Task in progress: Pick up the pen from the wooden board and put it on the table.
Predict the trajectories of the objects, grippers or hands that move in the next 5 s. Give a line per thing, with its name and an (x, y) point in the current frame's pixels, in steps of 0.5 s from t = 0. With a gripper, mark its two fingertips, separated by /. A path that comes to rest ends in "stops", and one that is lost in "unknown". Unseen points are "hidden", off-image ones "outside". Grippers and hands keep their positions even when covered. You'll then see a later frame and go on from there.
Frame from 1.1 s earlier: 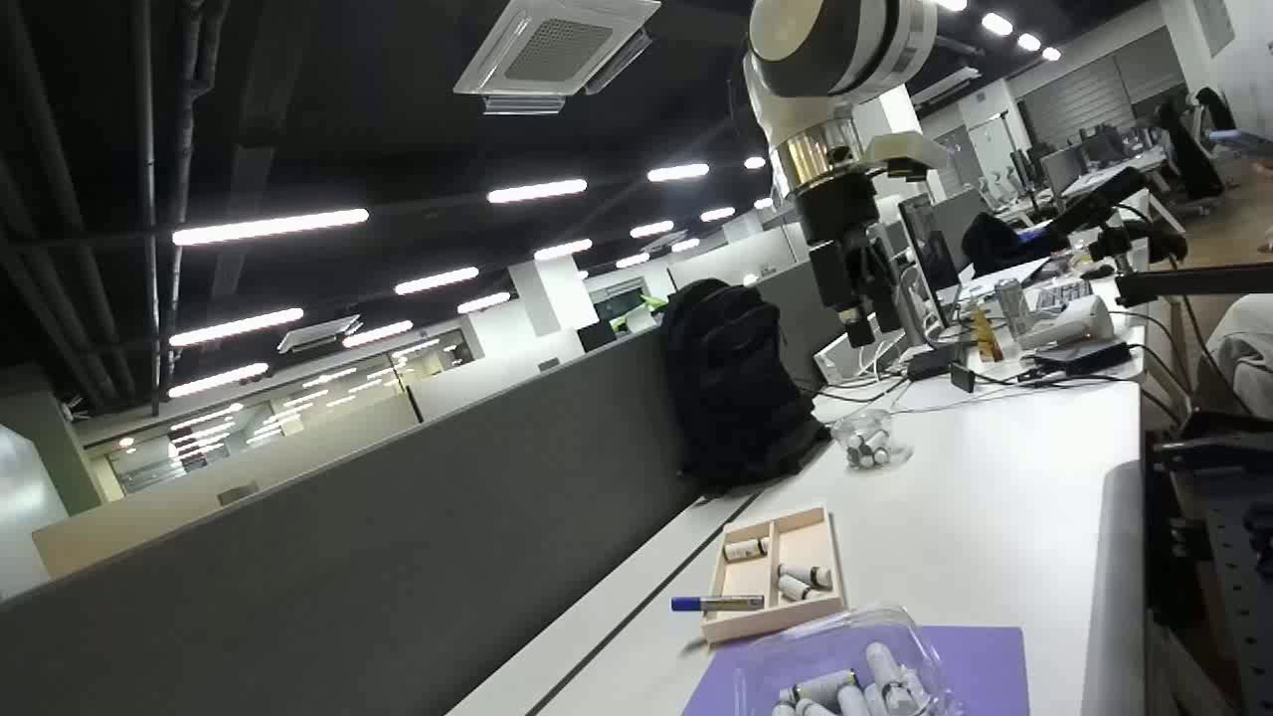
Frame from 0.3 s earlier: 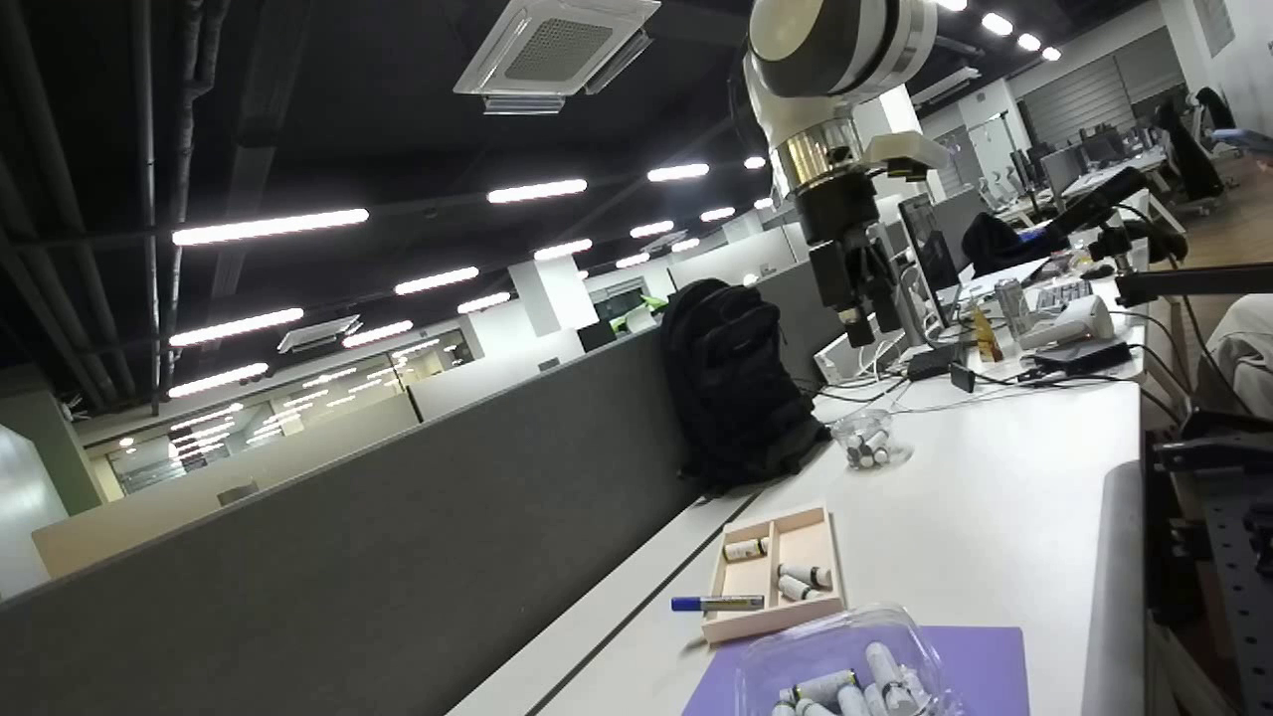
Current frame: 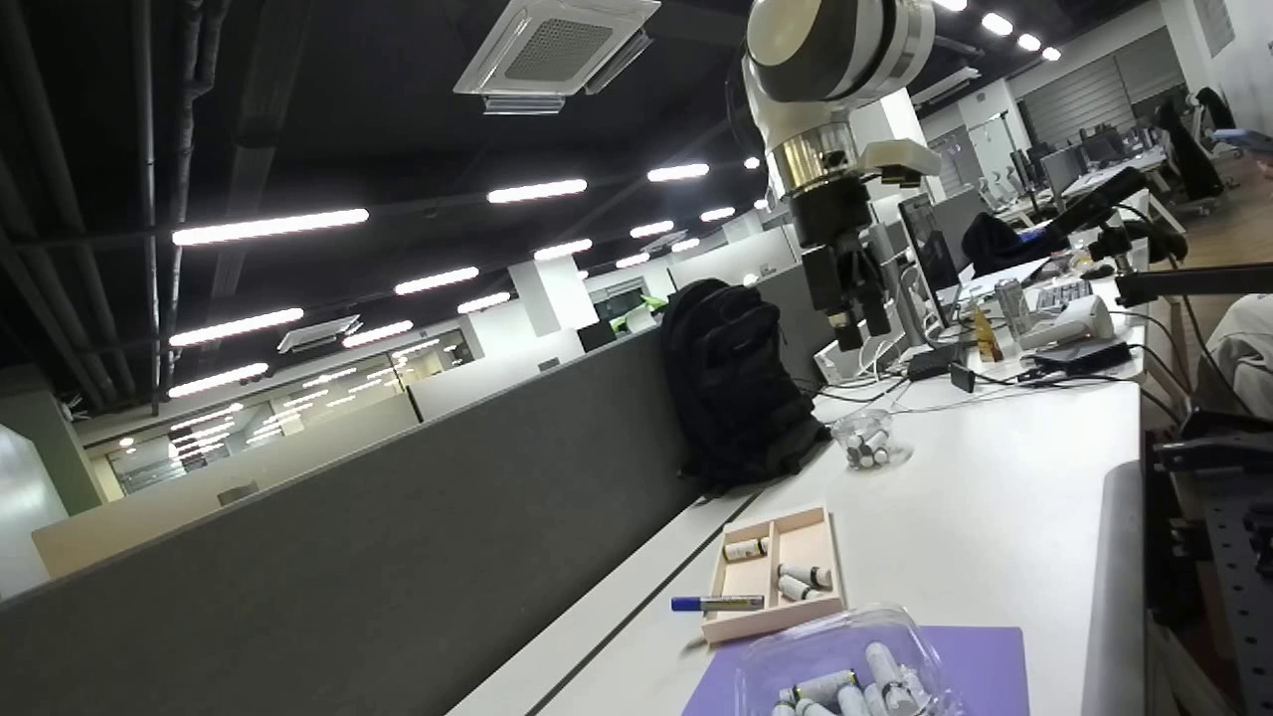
gripper: (877, 333)/(853, 347) (808, 380)/(786, 401) (739, 411)/(722, 443) (736, 416)/(719, 448) (724, 440)/(712, 472) (699, 489)/(699, 523) (695, 533)/(698, 569) (697, 558)/(700, 594) (684, 580)/(684, 617) (678, 599)/(676, 618) (674, 598)/(673, 607)

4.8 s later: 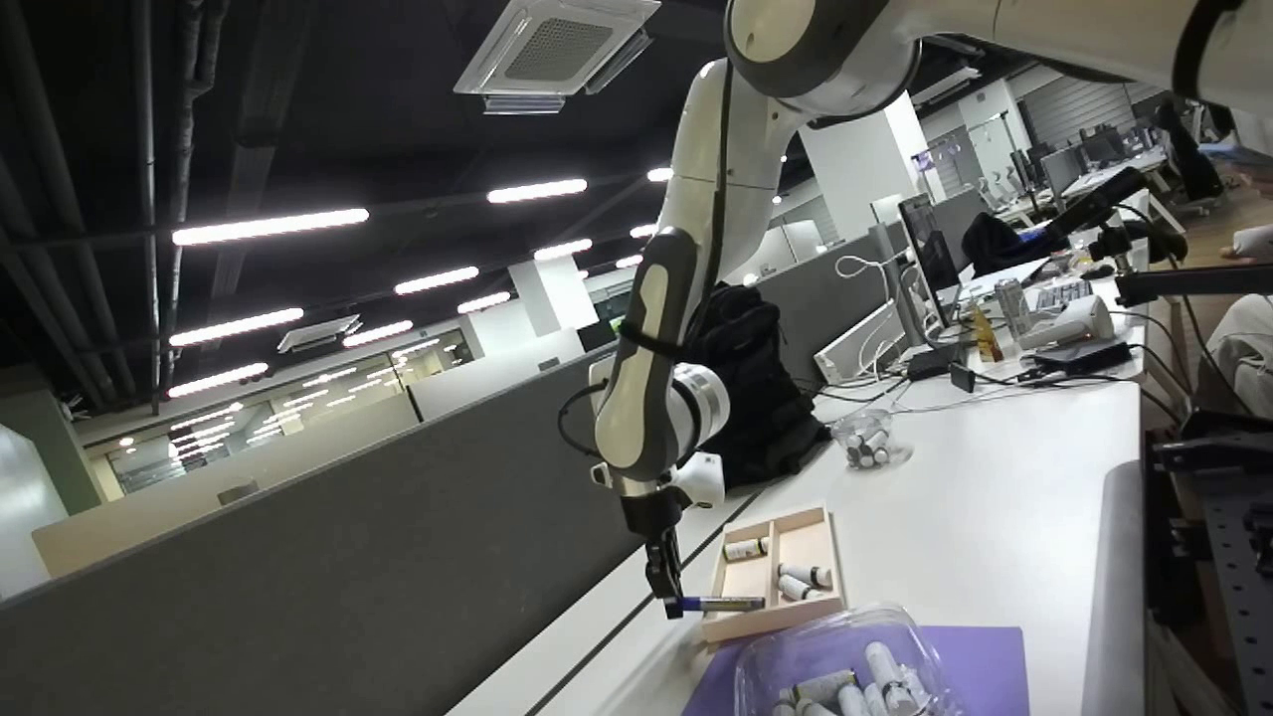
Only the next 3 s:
marker pen with blue cap: (718, 605) (703, 585) (706, 587) (731, 616) (739, 633) (746, 650) (750, 660)
gripper: (677, 604)/(676, 613) (659, 582)/(658, 589) (656, 587)/(656, 595) (686, 623)/(687, 631) (695, 626)/(698, 649) (672, 553)/(672, 582) unknown

